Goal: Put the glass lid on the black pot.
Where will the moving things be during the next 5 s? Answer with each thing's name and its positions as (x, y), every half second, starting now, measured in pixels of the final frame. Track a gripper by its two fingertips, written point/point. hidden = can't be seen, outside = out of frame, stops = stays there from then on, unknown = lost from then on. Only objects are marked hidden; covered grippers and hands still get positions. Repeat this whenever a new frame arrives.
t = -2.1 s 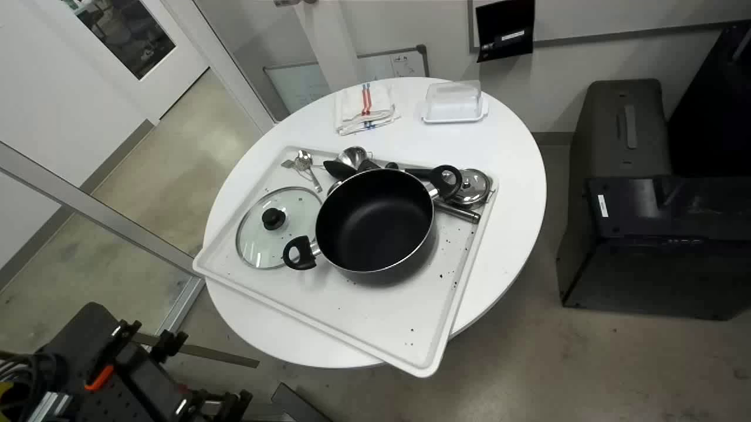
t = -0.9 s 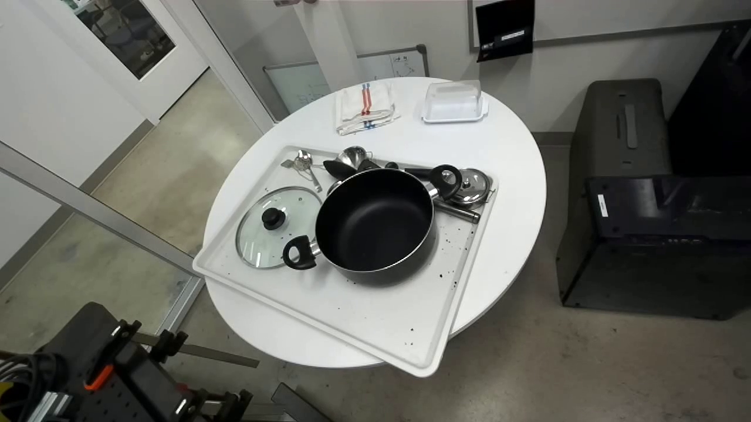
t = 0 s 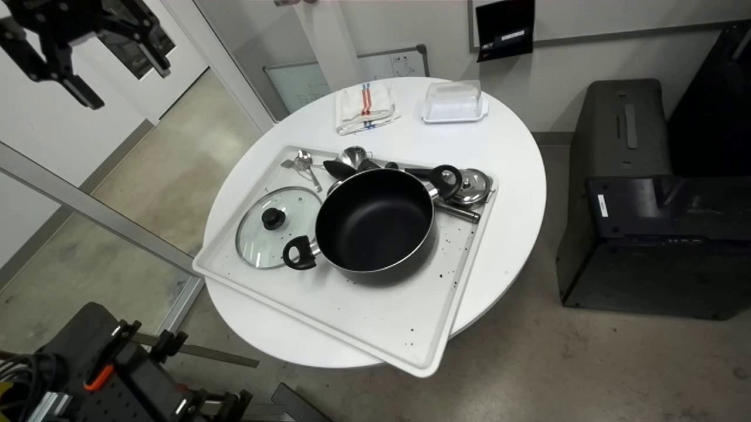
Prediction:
glass lid with black knob: (279, 227) (279, 227) (279, 227) (279, 227) (279, 227) (279, 227) (279, 227) (280, 227) (283, 224) (284, 222) (274, 211)
gripper: (167, 73)/(106, 104) (214, 111)/(162, 138) (256, 137)/(214, 161) (276, 160)/(242, 183) (287, 183)/(258, 205) (289, 201)/(260, 222) (289, 209)/(261, 230) (289, 206)/(264, 228) (287, 209)/(272, 224) (286, 208)/(273, 221) (282, 204)/(269, 218)

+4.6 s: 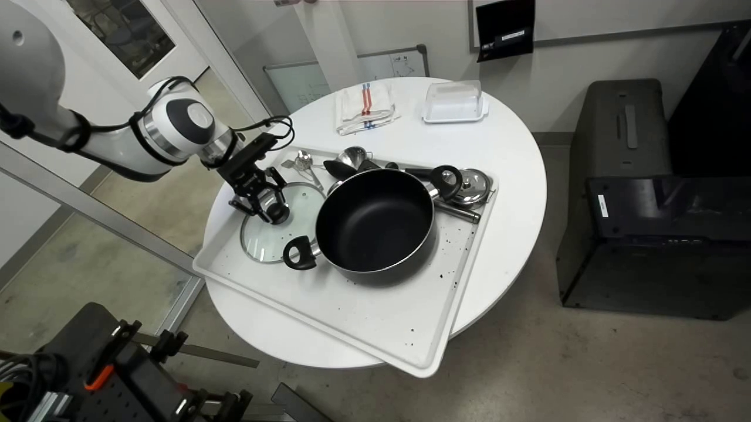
glass lid with black knob: (284, 222) (272, 208) (259, 195) (249, 182) (263, 169) (280, 162) (289, 165) (298, 168) (315, 173) (329, 188) (342, 200)
gripper: (286, 208)/(273, 221) (279, 203)/(266, 216) (257, 186)/(243, 200) (251, 163)/(233, 177) (267, 151)/(245, 162) (285, 147)/(263, 154) (292, 157)/(272, 156) (302, 160)/(284, 154) (317, 168)/(301, 159) (331, 184)/(317, 171) (346, 197)/(335, 181)

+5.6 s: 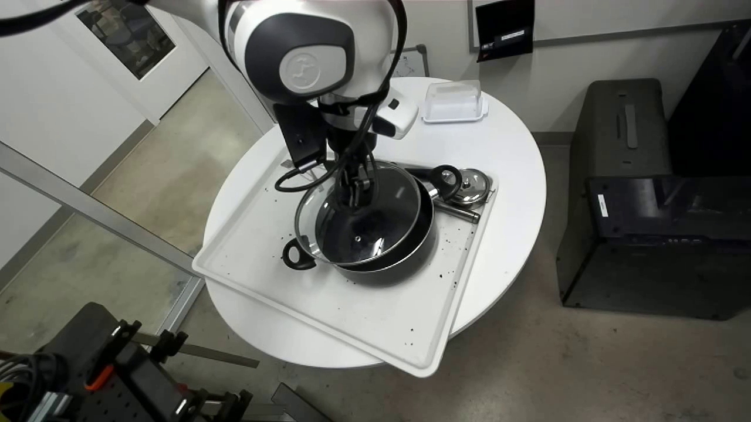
glass lid with black knob: (358, 213) (364, 216) (368, 215) (371, 213) (371, 210) (371, 210) (371, 210) (370, 212) (368, 219) (369, 223) (372, 225)
gripper: (357, 211)/(349, 193) (363, 214)/(355, 196) (366, 213)/(359, 195) (370, 211)/(363, 193) (369, 210)/(362, 192) (368, 210)/(362, 192) (368, 211)/(363, 192) (367, 213)/(362, 193) (365, 219)/(361, 199) (367, 225)/(364, 204) (371, 227)/(368, 206)

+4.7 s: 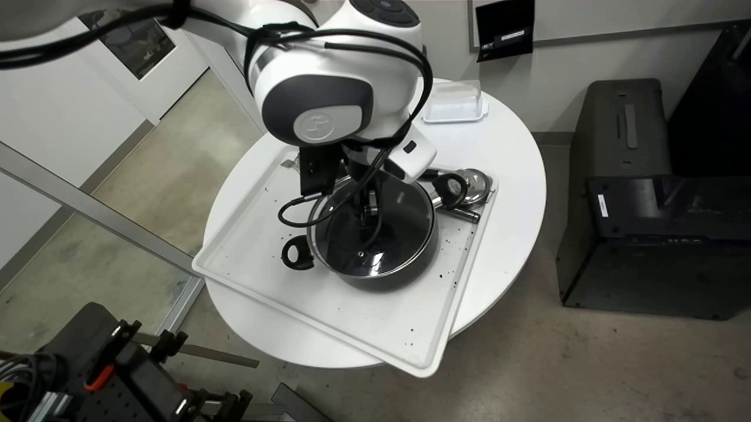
gripper: (368, 225)/(365, 205) (373, 228)/(371, 207) (375, 227)/(373, 206) (375, 228)/(373, 207) (375, 226)/(373, 206) (377, 221)/(374, 201) (376, 218)/(372, 184) (376, 217)/(371, 181) (372, 219)/(368, 183) (373, 219)/(371, 183) (369, 223)/(367, 188)

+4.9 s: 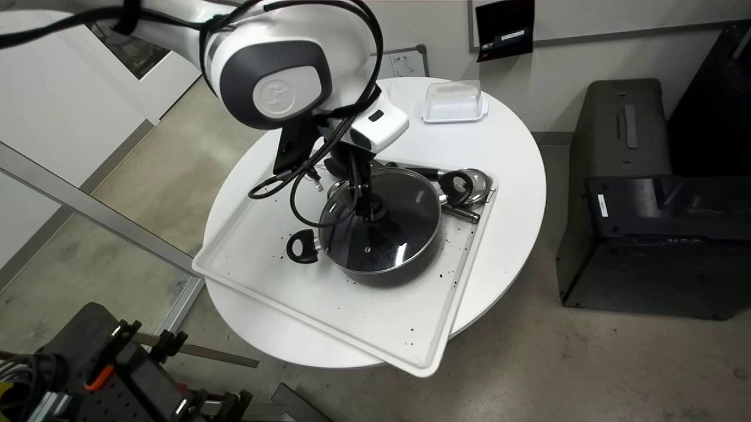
gripper: (370, 222)/(368, 187) (366, 225)/(365, 192) (366, 230)/(365, 196) (366, 230)/(367, 197) (369, 216)/(369, 201) (369, 206)/(369, 205) (369, 212)/(369, 198) (369, 212)/(369, 197) (369, 216)/(369, 186) (366, 220)/(366, 187) (366, 228)/(366, 195)

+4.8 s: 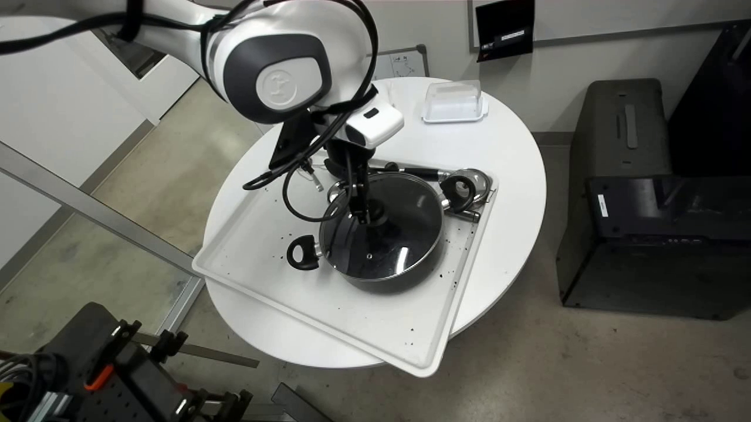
gripper: (366, 225)/(366, 192) (367, 231)/(367, 199) (371, 233)/(371, 202) stops

